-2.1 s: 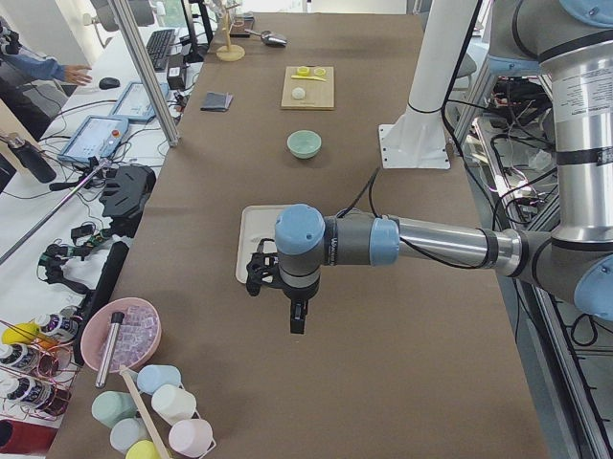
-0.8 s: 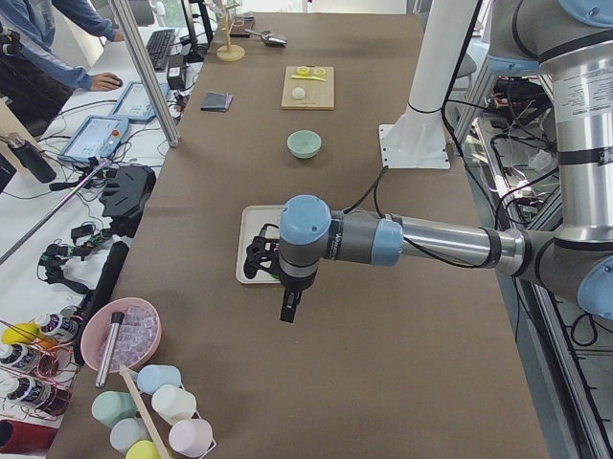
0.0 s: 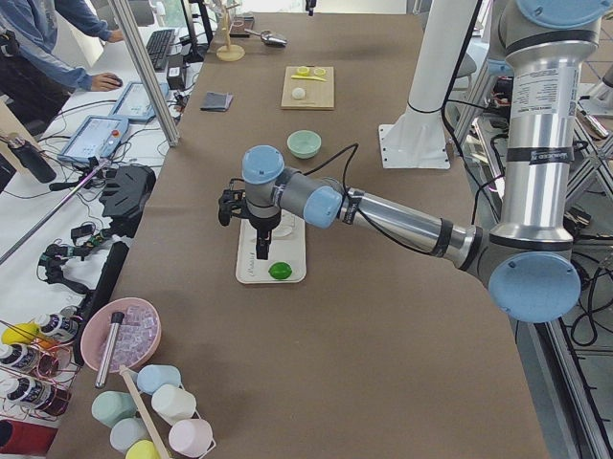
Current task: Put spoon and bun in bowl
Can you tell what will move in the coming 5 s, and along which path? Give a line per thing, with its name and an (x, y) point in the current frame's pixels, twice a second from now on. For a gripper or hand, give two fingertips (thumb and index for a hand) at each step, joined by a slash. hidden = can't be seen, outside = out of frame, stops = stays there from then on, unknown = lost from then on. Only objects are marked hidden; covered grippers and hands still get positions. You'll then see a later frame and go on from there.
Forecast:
white spoon: (273, 234) (273, 234) (273, 234) (273, 234) (273, 234) (273, 207) (274, 174) (283, 161) (292, 149) stops
left gripper: (262, 259)/(263, 251) (260, 244)/(261, 238) (259, 235)/(260, 229) (262, 236)/(263, 231) (265, 238)/(265, 233) (266, 211)/(266, 207) (268, 177)/(268, 173) (279, 162)/(279, 158) (290, 147)/(290, 143) stops
right gripper: (310, 15)/(310, 12) (306, 29)/(306, 25) (303, 39)/(303, 35) (303, 43)/(303, 39) (302, 46)/(302, 42) (299, 51)/(299, 47) (296, 57)/(296, 53) (295, 64)/(295, 59) (294, 70)/(294, 66) (296, 79)/(296, 74) (298, 87)/(298, 82)
hand on the right: (123, 33)/(128, 36) (145, 33)/(153, 36) (161, 32)/(169, 35) (160, 32)/(169, 35) (160, 32)/(169, 35) (156, 32)/(163, 35) (150, 33)/(157, 35) (150, 42)/(156, 44) (149, 50)/(155, 52) (140, 51)/(146, 54) (128, 51)/(135, 54)

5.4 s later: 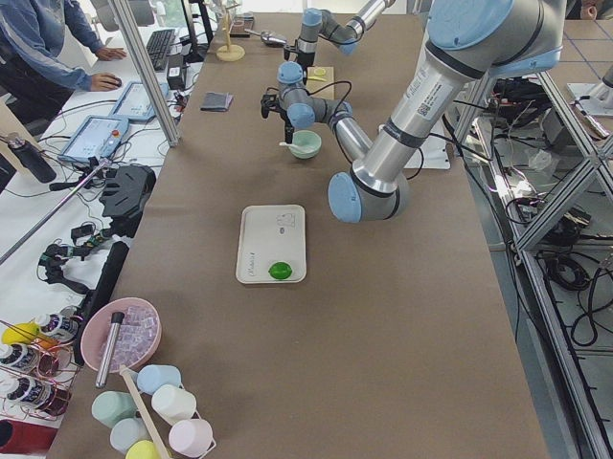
round white bun: hidden hidden hidden (313, 131) (311, 134) (310, 138) (309, 141) stops
left gripper: (288, 144)/(289, 140) (275, 159)/(277, 154) (262, 173)/(264, 169) (251, 185)/(254, 181) (253, 187)/(256, 183) (251, 217)/(254, 213) (248, 248)/(252, 243) (246, 278)/(250, 274) (268, 312)/(270, 306) (286, 338)/(287, 332) (287, 341)/(288, 335)
right gripper: (300, 94)/(300, 88) (305, 107)/(306, 102) (311, 120)/(312, 115) (315, 131)/(317, 127) (313, 132)/(315, 128) (304, 102)/(305, 97) (295, 71)/(296, 67) (286, 40)/(286, 36) (291, 26)/(291, 23) (297, 16)/(297, 13) (301, 16)/(301, 13)

